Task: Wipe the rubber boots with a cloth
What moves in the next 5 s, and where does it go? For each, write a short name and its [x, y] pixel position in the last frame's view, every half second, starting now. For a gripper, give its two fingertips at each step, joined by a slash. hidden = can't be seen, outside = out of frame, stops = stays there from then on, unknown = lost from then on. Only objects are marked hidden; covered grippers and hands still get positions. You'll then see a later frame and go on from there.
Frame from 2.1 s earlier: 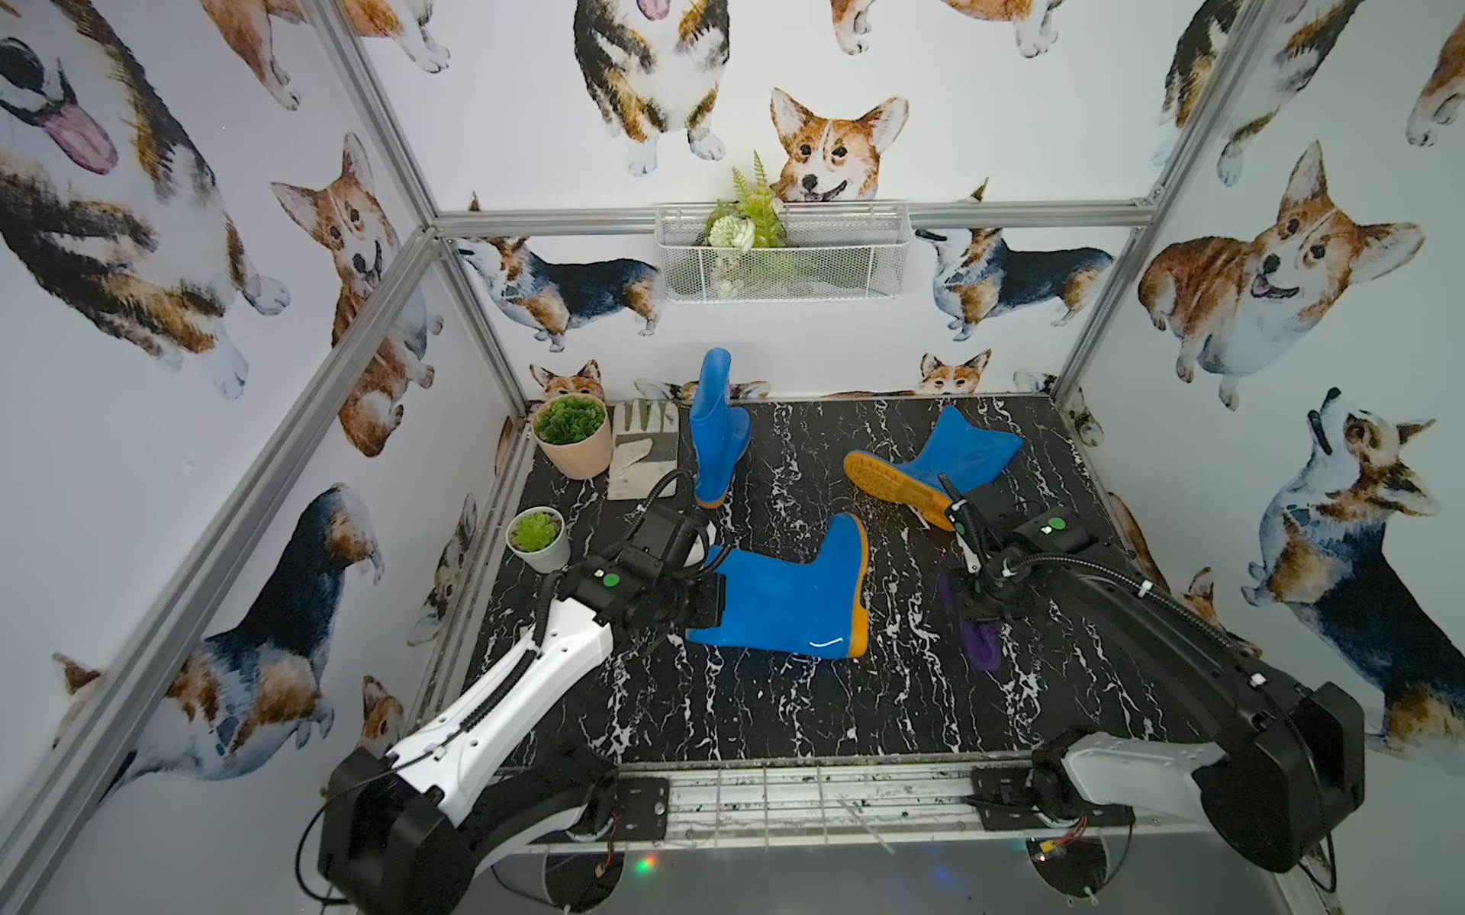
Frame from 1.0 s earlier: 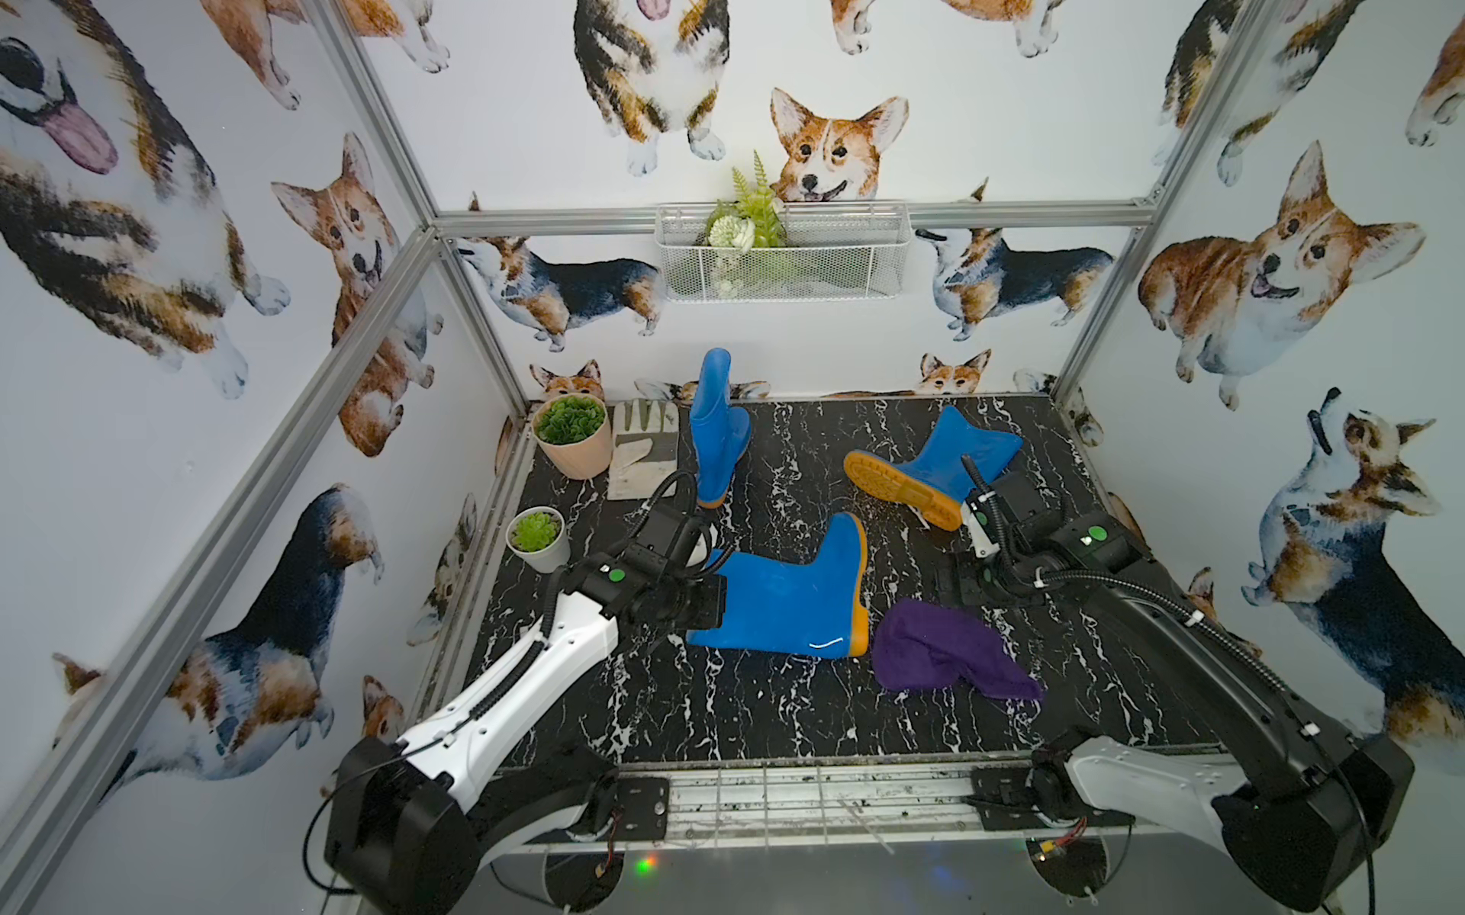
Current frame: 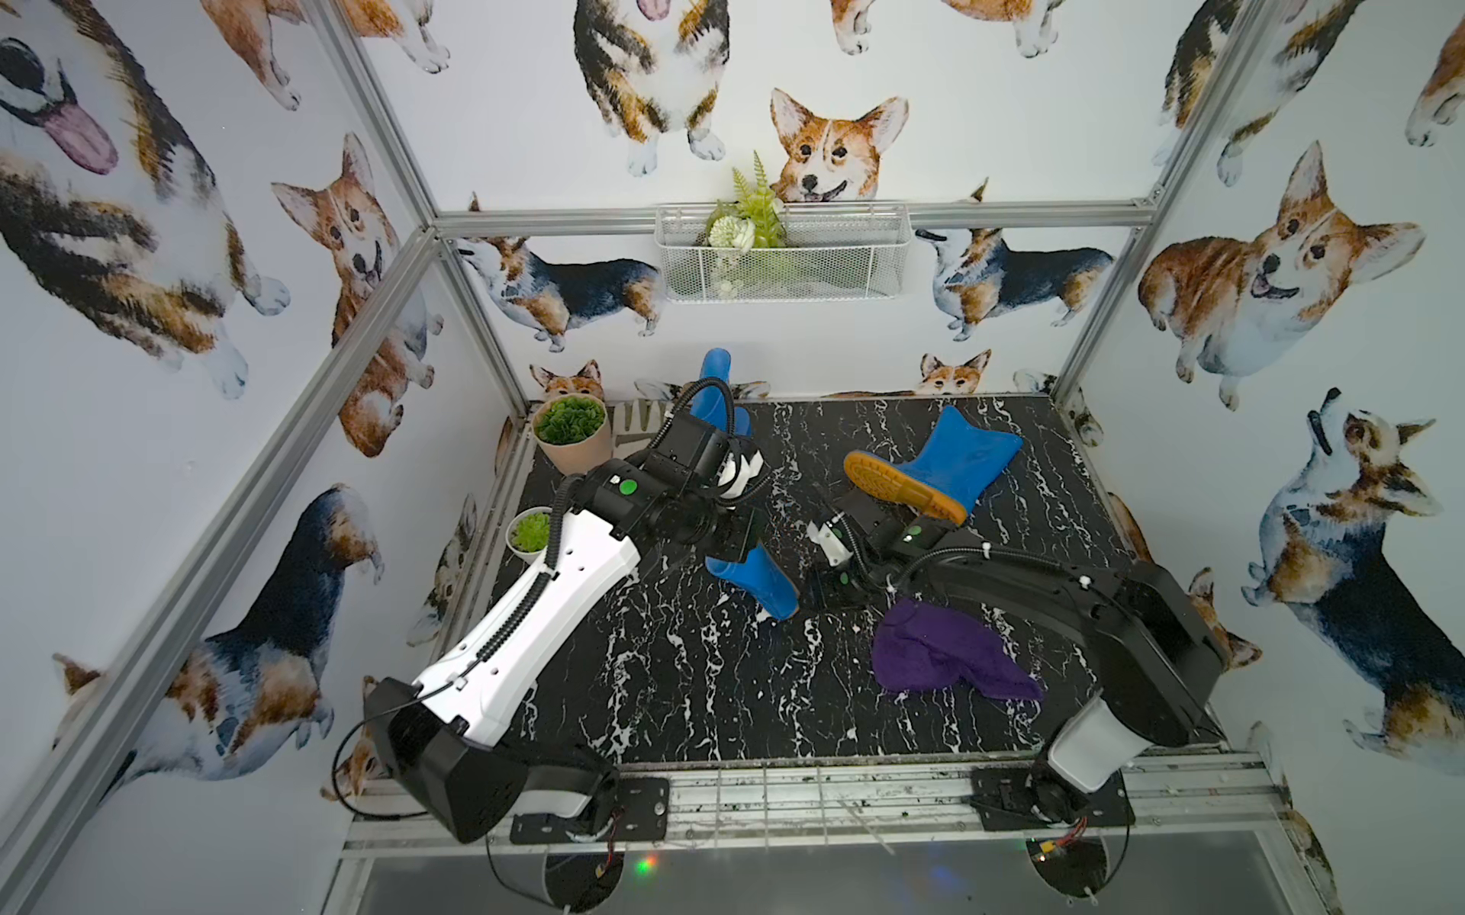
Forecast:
blue rubber boot: [746, 565] [731, 568] [719, 569] [711, 567] [711, 561] [715, 556] stops
blue rubber boot: [941, 467] [941, 467] [941, 467] [941, 467] [941, 467] [941, 468] [944, 472] [958, 502] [921, 570] [907, 572] [900, 565]
left gripper: [746, 538]/[732, 542] [737, 534]/[723, 538] [732, 530]/[718, 535] [730, 528]/[717, 533] [734, 524]/[717, 529] [734, 519]/[710, 527] [727, 518]/[698, 533] [705, 540]/[684, 563] [720, 541]/[696, 564] [744, 551]/[717, 574] [774, 554]/[744, 579]
right gripper: [803, 586]/[817, 611] [770, 586]/[783, 611] [742, 589]/[753, 611] [729, 590]/[740, 611] [766, 568]/[779, 590] [837, 520]/[847, 546] [905, 474]/[913, 503] [904, 499]/[917, 527] [872, 561]/[883, 590] [870, 563]/[879, 592] [920, 627]/[932, 657]

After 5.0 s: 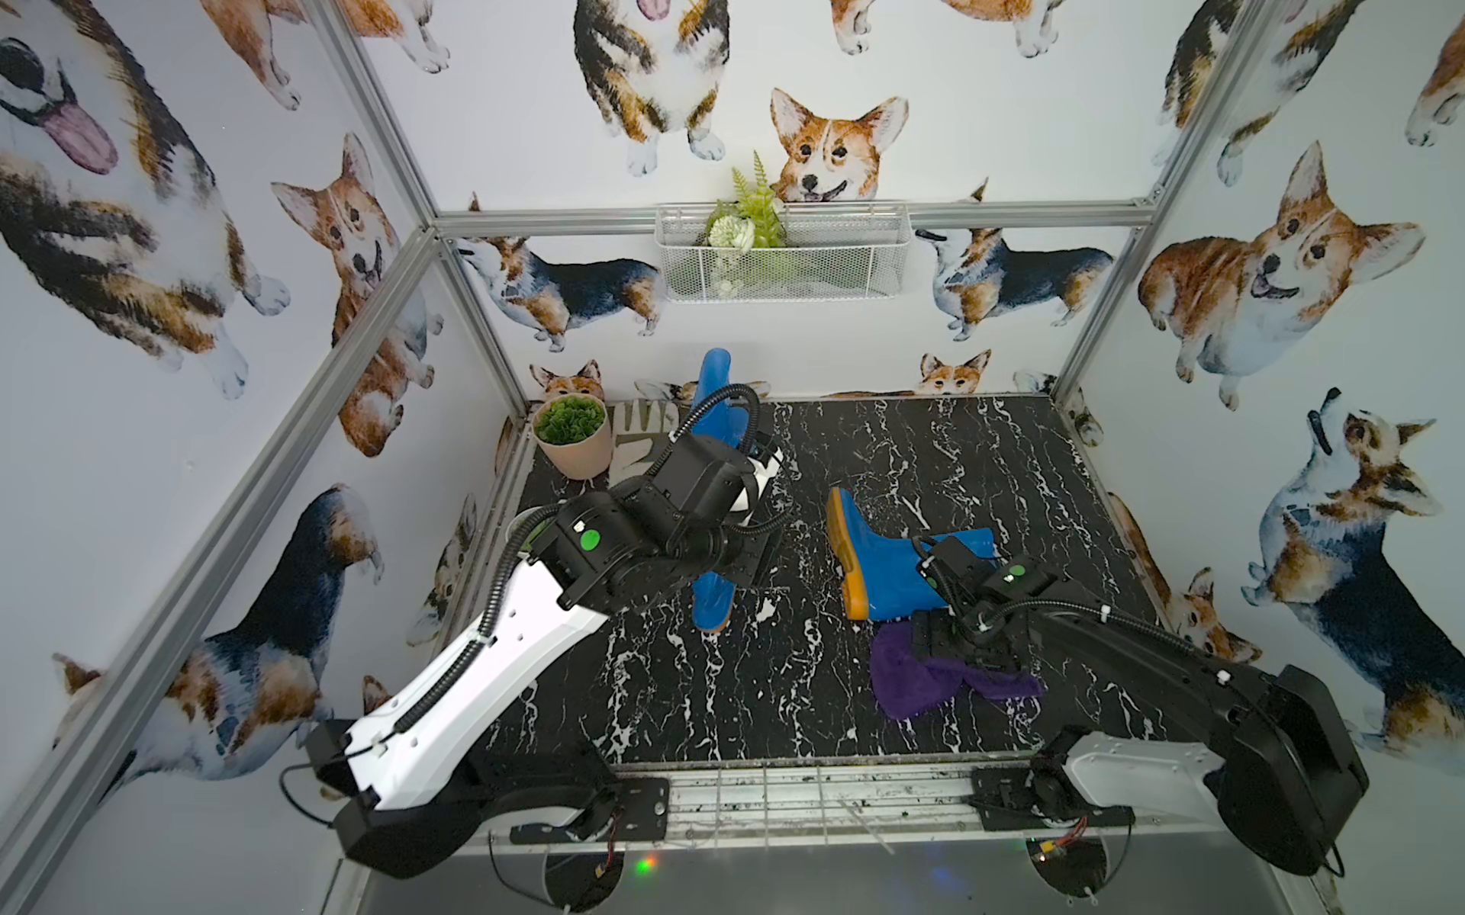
blue rubber boot: [900, 565] [900, 565] [900, 565] [900, 565] [903, 566] [914, 585] [916, 605] [917, 620] [914, 621] [908, 627] [898, 638]
purple cloth: [938, 666] [938, 666] [932, 670] [963, 612] [975, 619] [959, 622] [938, 622] [927, 624] [929, 624] [913, 622] [885, 622]
left gripper: [774, 554]/[744, 579] [792, 567]/[762, 595] [835, 586]/[806, 613] [890, 586]/[864, 619] [896, 576]/[877, 615] [882, 581]/[866, 620] [876, 591]/[860, 631] [871, 596]/[854, 636] [874, 591]/[857, 628] [868, 592]/[853, 630] [854, 600]/[839, 638]
right gripper: [920, 627]/[932, 657] [888, 634]/[907, 663] [907, 657]/[916, 666] [970, 605]/[972, 616] [984, 608]/[987, 620] [971, 608]/[973, 620] [948, 607]/[950, 618] [926, 606]/[929, 618] [918, 610]/[923, 622] [903, 612]/[908, 623] [878, 610]/[883, 621]

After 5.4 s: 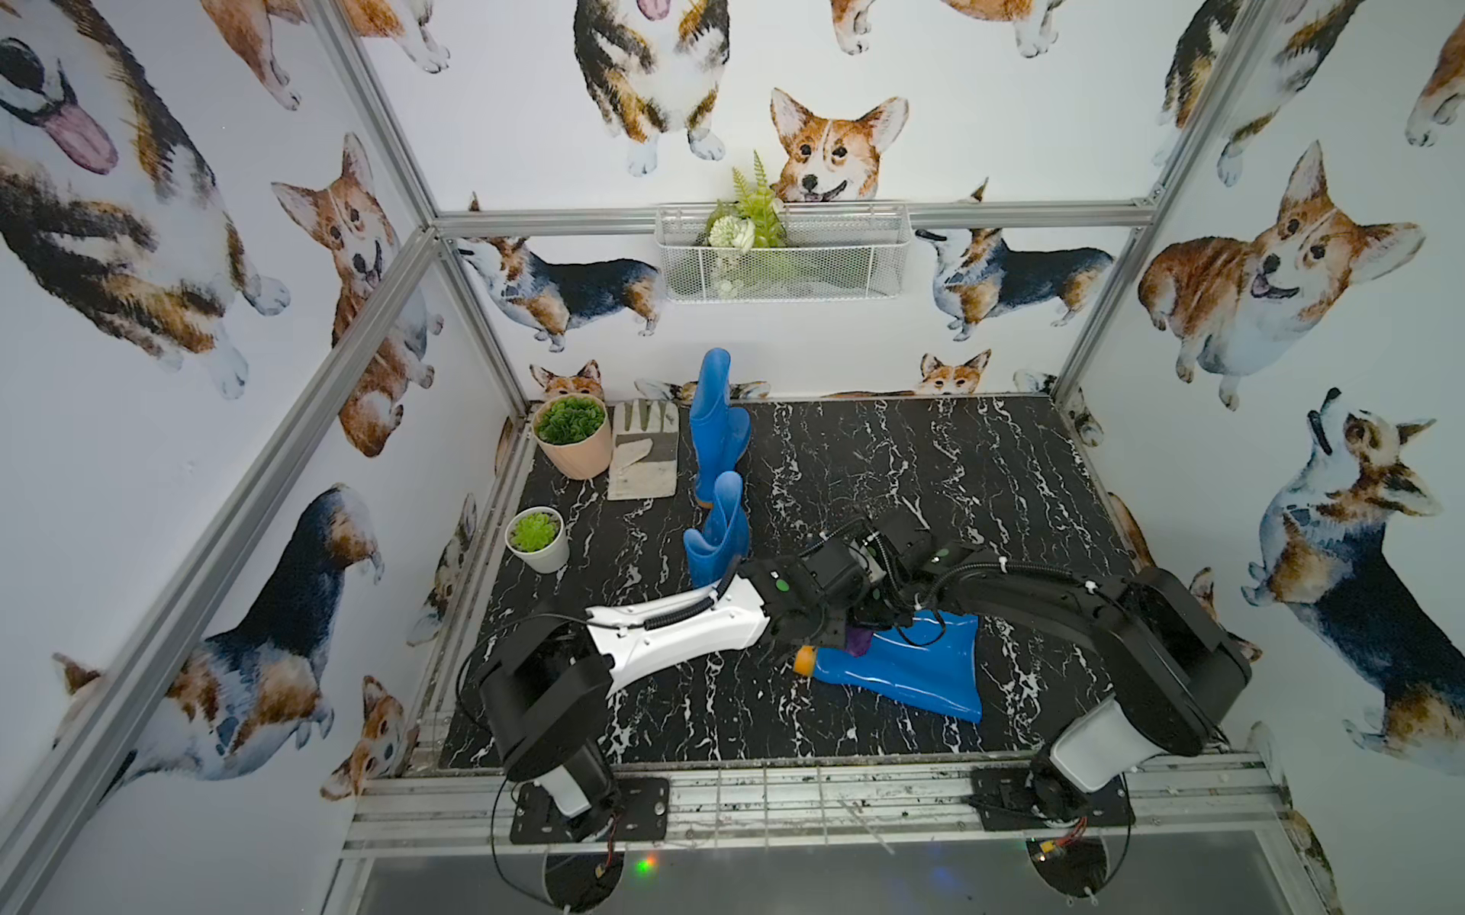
blue rubber boot: [890, 647] [890, 647] [890, 644] [894, 623] [898, 607] [894, 601] stops
purple cloth: [863, 622] [890, 613] [897, 611] [903, 596] [907, 594] [954, 583] [906, 586] [975, 579] [884, 600] [941, 584] [885, 617]
left gripper: [842, 606]/[829, 645] [840, 599]/[825, 637] [846, 593]/[830, 632] [847, 583]/[831, 622] [846, 572]/[830, 611] [843, 566]/[829, 605] [843, 563]/[829, 602] stops
right gripper: [858, 608]/[863, 620] [889, 605]/[894, 616] [897, 602]/[901, 614] [906, 591]/[911, 602] [909, 591]/[913, 602] [957, 582]/[962, 593] [906, 581]/[911, 593] [975, 575]/[980, 586] [886, 595]/[890, 607] [939, 579]/[944, 591] [878, 606]/[883, 617]

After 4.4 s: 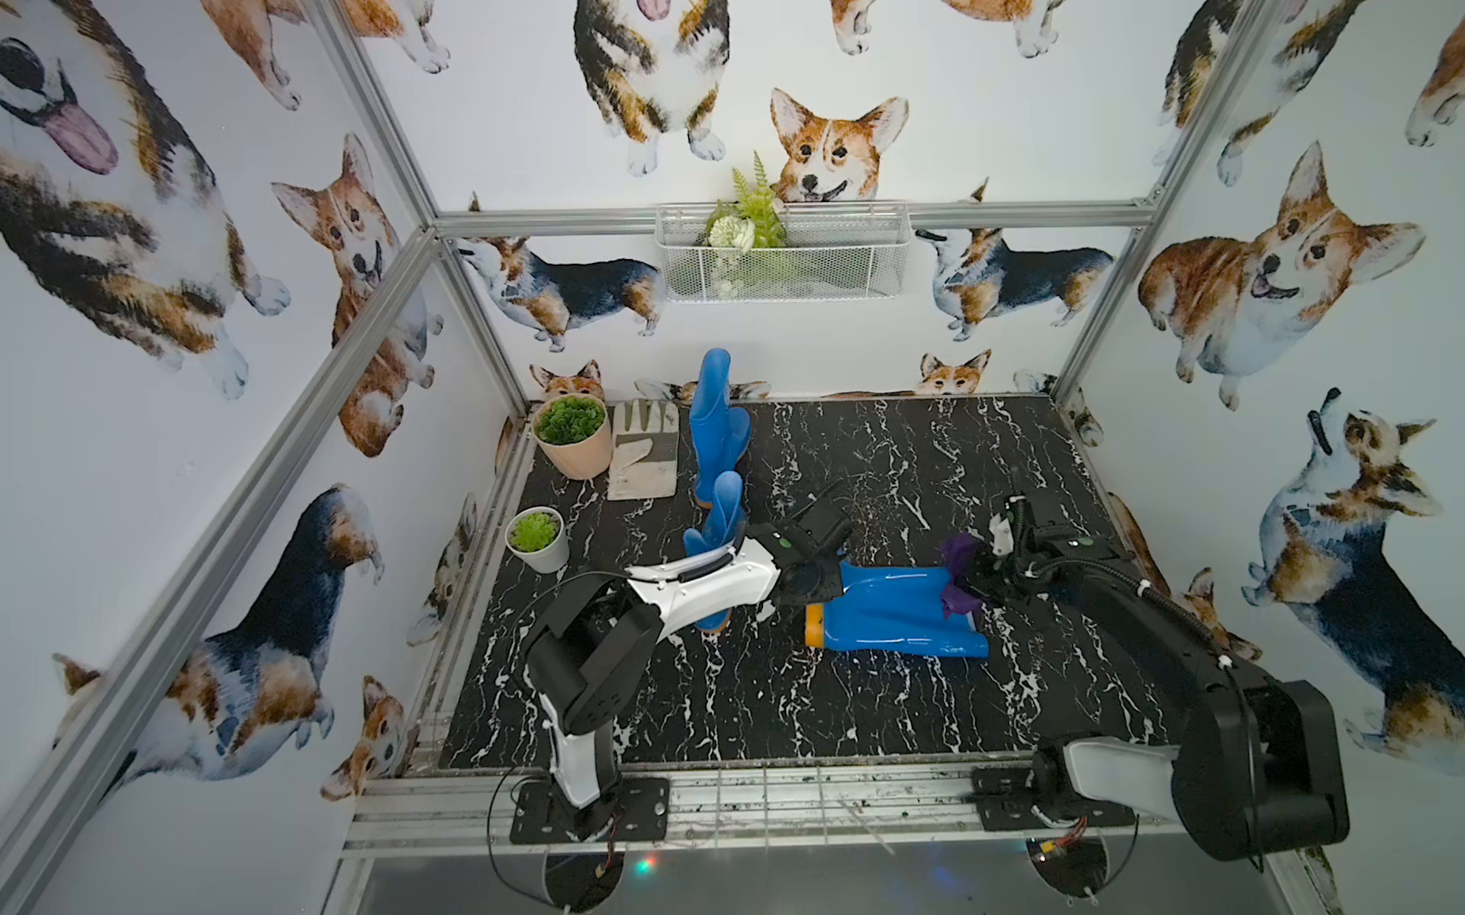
blue rubber boot: [886, 602] [886, 604] [886, 604] [886, 604] [886, 604] [894, 580] [891, 568] [888, 548] [889, 542] [896, 537] [900, 601]
purple cloth: [961, 574] [861, 622] [984, 597] [888, 624] [963, 592] [891, 635] [885, 618] [918, 587] [961, 570] [876, 590] [942, 585]
left gripper: [835, 563]/[822, 602] [833, 558]/[820, 597] [833, 556]/[820, 595] [833, 556]/[820, 595] [833, 560]/[820, 599] [838, 550]/[824, 589] [827, 536]/[814, 575] [819, 523]/[807, 562] [813, 519]/[801, 560] [816, 518]/[804, 558] [841, 542]/[823, 576]
right gripper: [961, 572]/[966, 583] [852, 608]/[856, 620] [984, 595]/[989, 606] [888, 615]/[893, 627] [963, 594]/[968, 605] [891, 624]/[896, 636] [890, 610]/[894, 621] [927, 587]/[931, 598] [973, 582]/[975, 594] [890, 590]/[894, 602] [954, 590]/[959, 602]

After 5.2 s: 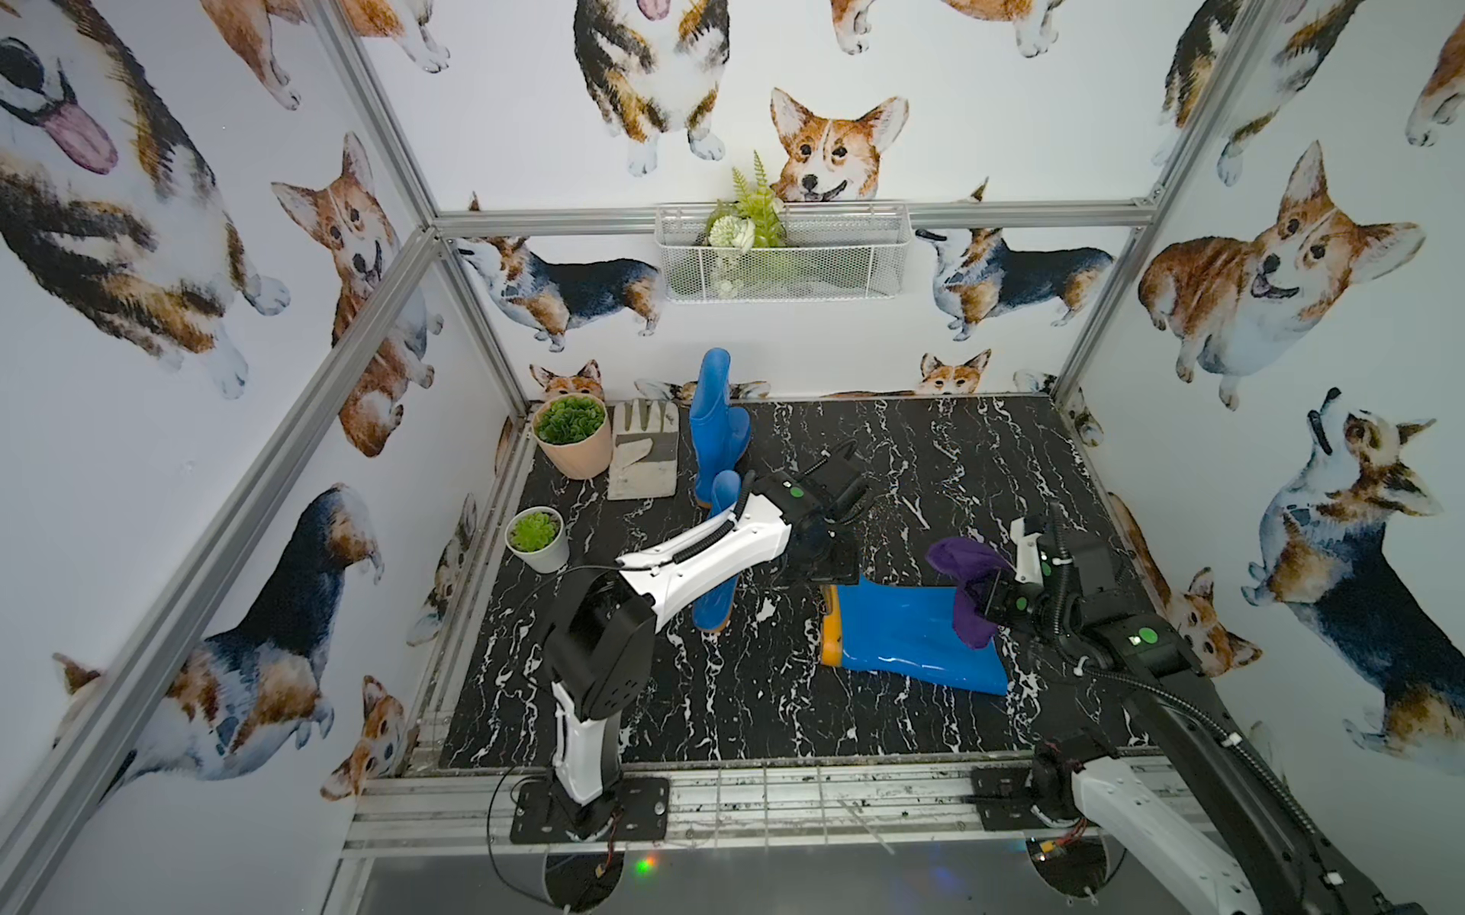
blue rubber boot: [902, 627] [906, 628] [914, 643] [919, 663] [920, 662] [920, 657] [911, 654] [911, 646] [917, 639] [931, 636] [949, 633]
purple cloth: [968, 583] [948, 598] [966, 594] [956, 586] [920, 587] [919, 567] [899, 585] [890, 565] [927, 545] stops
left gripper: [852, 551]/[831, 583] [858, 598]/[840, 635] [874, 608]/[854, 644] [868, 608]/[843, 643] [864, 614]/[839, 647] [868, 612]/[843, 646] [861, 609]/[836, 644] [862, 606]/[836, 640] [869, 600]/[844, 635] [877, 598]/[855, 634] [885, 599]/[869, 634]
right gripper: [980, 590]/[984, 602] [953, 596]/[958, 608] [968, 588]/[972, 600] [962, 581]/[967, 593] [925, 577]/[929, 588] [928, 558]/[932, 570] [904, 580]/[909, 592] [897, 559]/[901, 571] [938, 542]/[943, 554] stops

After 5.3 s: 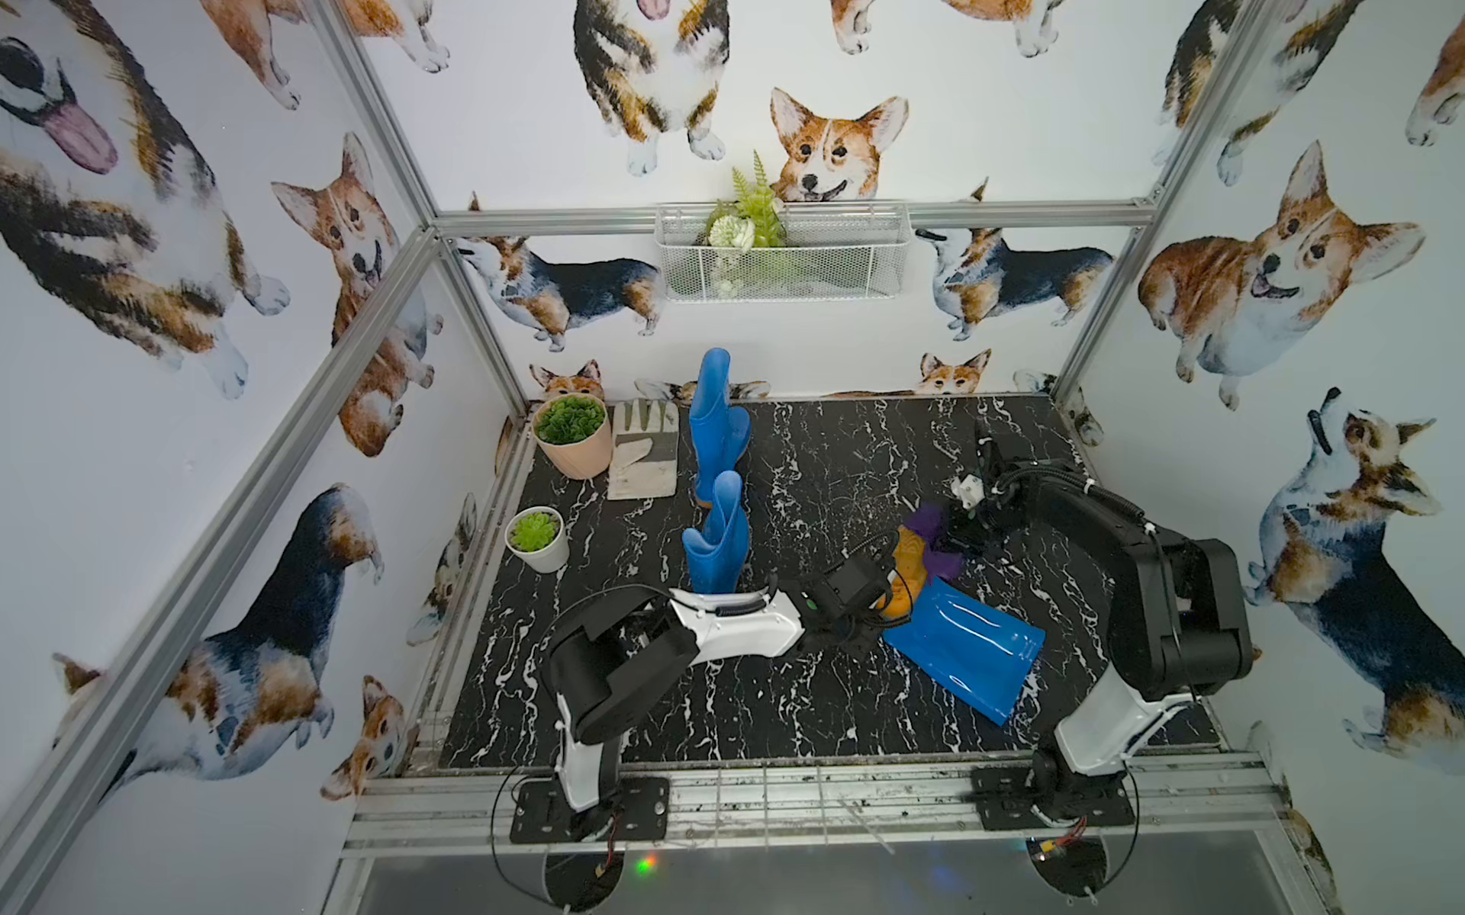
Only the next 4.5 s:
blue rubber boot: [959, 631] [959, 618] [960, 618] [967, 622] [976, 618] [983, 610] [988, 601] [985, 612] [984, 623] [977, 621]
purple cloth: [934, 540] [937, 529] [909, 556] [899, 597] [909, 564] [933, 546] [949, 558] [930, 551] [917, 569] [950, 561]
left gripper: [890, 599]/[877, 634] [890, 581]/[890, 629] [883, 583]/[888, 630] [878, 582]/[887, 634] [887, 570]/[896, 621] [897, 558]/[906, 608] [903, 545]/[912, 599] [901, 546]/[908, 603] stops
right gripper: [941, 533]/[945, 544] [944, 524]/[948, 535] [913, 545]/[918, 556] [887, 586]/[891, 598] [912, 556]/[917, 567] [939, 542]/[943, 553] [954, 555]/[958, 567] [937, 547]/[941, 559] [924, 561]/[929, 572] [952, 556]/[956, 567]

